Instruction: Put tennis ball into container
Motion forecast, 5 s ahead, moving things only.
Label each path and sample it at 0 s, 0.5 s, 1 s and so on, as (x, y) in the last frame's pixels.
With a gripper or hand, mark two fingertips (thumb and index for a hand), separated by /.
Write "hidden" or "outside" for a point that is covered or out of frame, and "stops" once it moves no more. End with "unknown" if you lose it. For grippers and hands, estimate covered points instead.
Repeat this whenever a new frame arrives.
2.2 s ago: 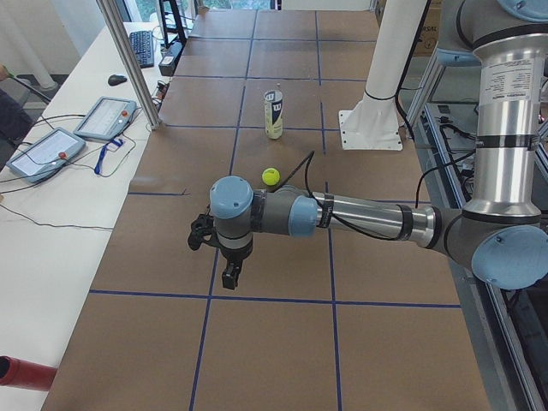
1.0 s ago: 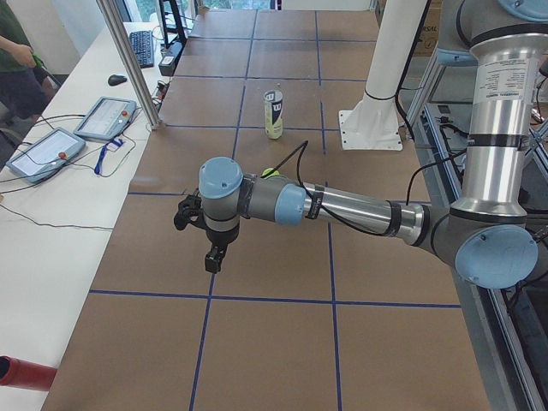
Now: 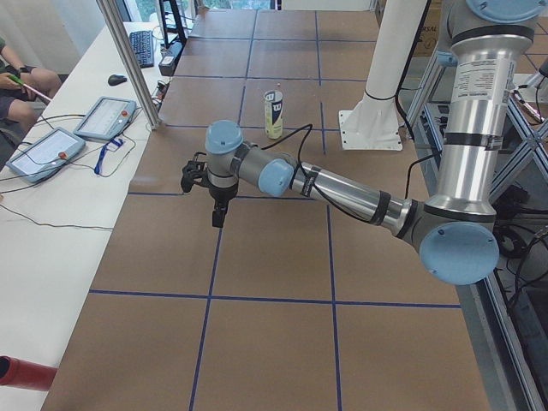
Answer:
yellow tennis ball: hidden (271, 176) (271, 176) (271, 176) (271, 176) (271, 176) (270, 173) (270, 168) (269, 162) (269, 144) (269, 113)
human hand on the left: (17, 80)/(20, 87) (18, 84)/(22, 91) (29, 88)/(33, 95) (46, 91)/(49, 98) (55, 93)/(58, 99) outside outside outside outside outside outside
human hand on the right: (15, 71)/(18, 77) (10, 75)/(15, 81) (24, 80)/(31, 87) (30, 64)/(32, 62) (26, 43)/(21, 31) (29, 41)/(23, 28) (32, 37)/(25, 25) (34, 32)/(27, 21) (37, 26)/(29, 18) stops
robot's left gripper: (221, 225)/(227, 201) (239, 182)/(240, 162) (254, 170)/(253, 153) (264, 173)/(262, 156) (267, 180)/(264, 163) (268, 184)/(266, 167) (270, 186)/(268, 170) (272, 186)/(270, 171) (271, 176)/(270, 165) (265, 153)/(264, 141) (269, 122)/(267, 110)

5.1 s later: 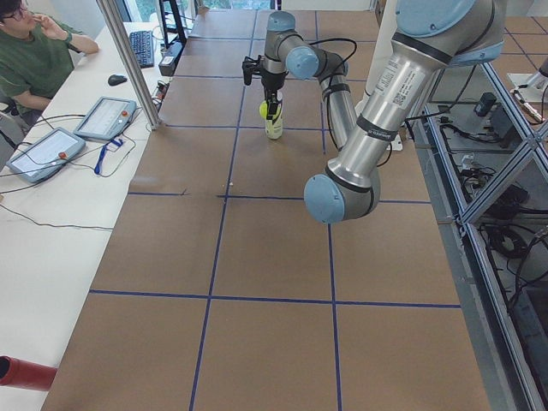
yellow tennis ball: (269, 110) (269, 90) (270, 88) (270, 89) (271, 89) (272, 93) (273, 98) stops
human hand on the right: (39, 24)/(31, 16) (39, 25)/(32, 13) (38, 27)/(33, 14) (38, 29)/(34, 15) (38, 31)/(36, 16) (38, 32)/(37, 16) (38, 32)/(37, 16) (39, 32)/(38, 15) (39, 32)/(38, 15) (39, 32)/(38, 15) (40, 42)/(38, 31)
robot's left gripper: (269, 119)/(268, 107) (271, 101)/(268, 90) (272, 92)/(268, 83) (274, 96)/(270, 87) (274, 97)/(270, 88) (274, 96)/(268, 83) (274, 100)/(270, 87) (251, 126)/(254, 111) (219, 203)/(230, 182) (239, 287)/(248, 259) (243, 310)/(248, 279)

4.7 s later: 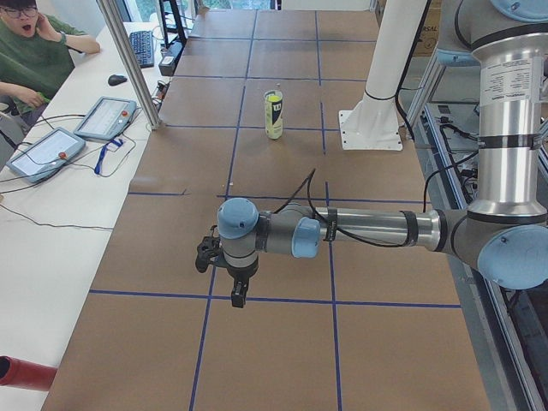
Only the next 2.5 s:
human hand on the left: (42, 98)/(39, 105) outside outside outside outside (56, 82)/(61, 86)
human hand on the right: (39, 32)/(39, 15) (40, 47)/(38, 38) (41, 62)/(38, 61) (42, 66)/(39, 70) (47, 35)/(43, 34) (51, 6)/(47, 2)

